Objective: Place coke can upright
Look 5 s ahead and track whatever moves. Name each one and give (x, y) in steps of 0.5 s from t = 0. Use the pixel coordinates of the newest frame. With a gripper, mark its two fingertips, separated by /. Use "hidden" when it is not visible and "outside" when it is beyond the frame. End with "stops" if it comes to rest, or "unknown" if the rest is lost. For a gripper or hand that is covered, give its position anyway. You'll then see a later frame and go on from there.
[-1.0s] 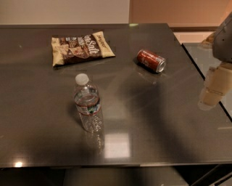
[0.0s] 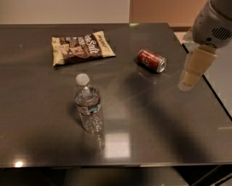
red coke can: (151, 61) (151, 61) (151, 61) (151, 61) (151, 61) (151, 61) (152, 60) (153, 60) (154, 60) (152, 56) (145, 53)
robot gripper: (184, 88)/(185, 39) (164, 72)/(172, 34) (148, 62)/(163, 33) (144, 62)/(167, 39) (144, 64)/(170, 44) (140, 63)/(167, 45) (140, 62)/(163, 47) (142, 61)/(159, 49) (144, 61)/(156, 52) (142, 56)/(151, 47) (136, 53)/(144, 44)

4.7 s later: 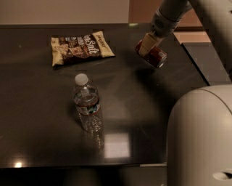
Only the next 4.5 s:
red coke can: (151, 54) (142, 52) (134, 50) (130, 52) (127, 56) (125, 58) (124, 59) (123, 61) (122, 62) (122, 64)
robot gripper: (141, 54)/(150, 46) (134, 52)/(140, 43) (127, 50)/(131, 40) (124, 52)/(127, 42) (122, 56)/(126, 45) (121, 58)/(125, 48) (120, 60)/(124, 50) (120, 62)/(123, 52) (119, 64)/(123, 54) (120, 71)/(127, 51)

